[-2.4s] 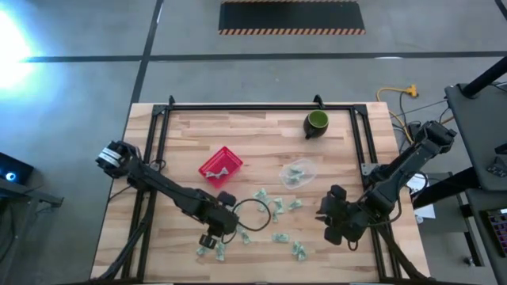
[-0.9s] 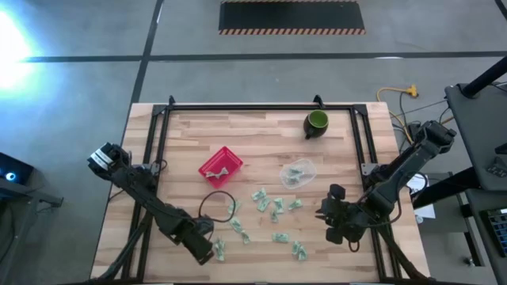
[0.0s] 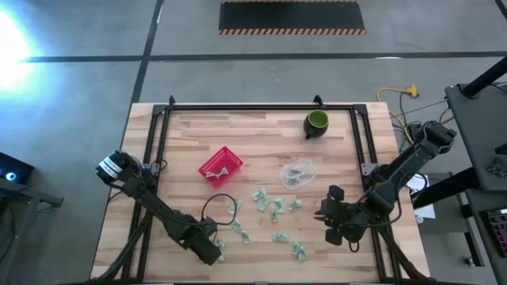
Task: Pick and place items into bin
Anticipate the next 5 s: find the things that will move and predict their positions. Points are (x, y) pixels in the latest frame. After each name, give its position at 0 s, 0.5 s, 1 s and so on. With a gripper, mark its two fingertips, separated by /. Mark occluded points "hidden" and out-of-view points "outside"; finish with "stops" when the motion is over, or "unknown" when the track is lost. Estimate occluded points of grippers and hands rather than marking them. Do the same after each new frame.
robot's left gripper: (199, 243)/(208, 252) (201, 241)/(208, 247) (203, 242)/(209, 247) (204, 243)/(210, 248) (205, 244)/(208, 246) (207, 242)/(207, 242) (210, 217)/(210, 217) (220, 180)/(220, 180) (221, 161)/(221, 161) (224, 163)/(224, 164) (224, 162)/(226, 169)

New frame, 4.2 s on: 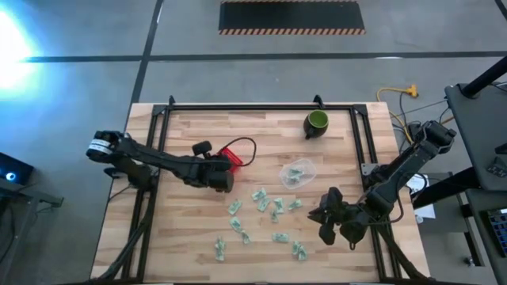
robot's left gripper: (221, 159)/(221, 159) (224, 161)/(225, 164) (228, 166)/(229, 172) (228, 172)/(229, 179) (228, 173)/(230, 180) stops
robot's right gripper: (308, 216)/(309, 214) (308, 216)/(309, 214) (308, 216)/(308, 213) (299, 209)/(300, 203) (296, 211)/(297, 203) (294, 211)/(295, 203) (294, 210)/(294, 202) (294, 208)/(295, 205) (292, 208)/(292, 208) (292, 198)/(292, 198) (296, 179)/(296, 179)

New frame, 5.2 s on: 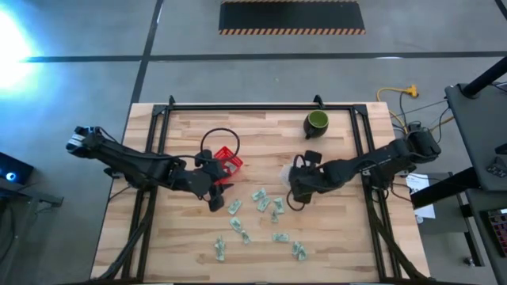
robot's left gripper: (231, 175)/(233, 182) (233, 186)/(234, 193) (226, 199)/(229, 205) (239, 218)/(236, 225) (241, 222)/(236, 230) (241, 220)/(235, 229) (239, 220)/(233, 229) (237, 222)/(234, 226) (242, 218)/(241, 219) (247, 196)/(247, 196) (222, 169)/(222, 169)
robot's right gripper: (297, 174)/(297, 174) (296, 182)/(297, 176) (301, 195)/(302, 190) (305, 208)/(305, 203) (305, 219)/(305, 213) stops

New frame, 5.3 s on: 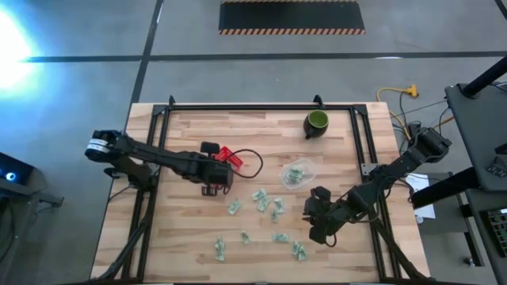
robot's left gripper: (218, 166)/(218, 166) (217, 164)/(217, 167) (220, 163)/(222, 169) (220, 168)/(222, 175) (225, 175)/(227, 181) (225, 176)/(228, 183) stops
robot's right gripper: (303, 218)/(303, 215) (302, 218)/(303, 214) (294, 223)/(294, 218) (287, 214)/(287, 205) (288, 229)/(286, 220) (280, 241)/(278, 231) (280, 241)/(280, 231) (283, 240)/(283, 230) (281, 242)/(281, 233) (281, 241)/(280, 232) (278, 244)/(278, 236)

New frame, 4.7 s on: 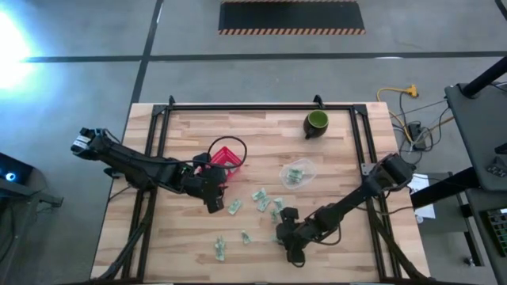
green wrapped candy: (280, 237) (280, 237) hidden hidden hidden hidden hidden (291, 171) stops
robot's left gripper: (226, 178)/(228, 185) (226, 179)/(228, 185) (226, 179)/(228, 185) (227, 179)/(229, 186) (230, 179)/(232, 186) (232, 179)/(234, 186) (232, 180)/(234, 187) (233, 197)/(235, 203) (232, 203)/(236, 207) (244, 210)/(247, 215) (239, 204)/(243, 209)
robot's right gripper: (279, 244)/(278, 235) (280, 242)/(280, 236) (286, 235)/(286, 234) (292, 217)/(292, 216) (296, 184)/(296, 183) (298, 172)/(298, 171) (297, 176)/(299, 170) (304, 196)/(305, 190) (316, 217)/(316, 212) (319, 224)/(320, 221) (319, 224)/(319, 221)

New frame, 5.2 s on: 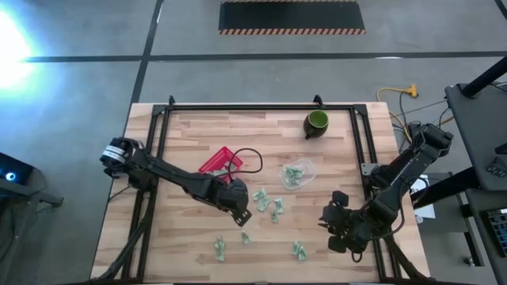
robot's left gripper: (238, 202)/(245, 209) (236, 200)/(244, 207) (233, 198)/(241, 206) (235, 196)/(242, 204) (235, 198)/(241, 207) (235, 200)/(240, 206) (237, 201)/(239, 204) (238, 203)/(239, 203) (244, 200)/(244, 200) (238, 175)/(238, 175) (228, 156)/(228, 156)
robot's right gripper: (319, 224)/(319, 220) (318, 222)/(319, 219) (318, 222)/(319, 219) (318, 221)/(318, 219) (318, 221)/(318, 218) (318, 221)/(318, 218) (317, 220)/(318, 217) (317, 219)/(317, 216) (315, 216)/(315, 213) stops

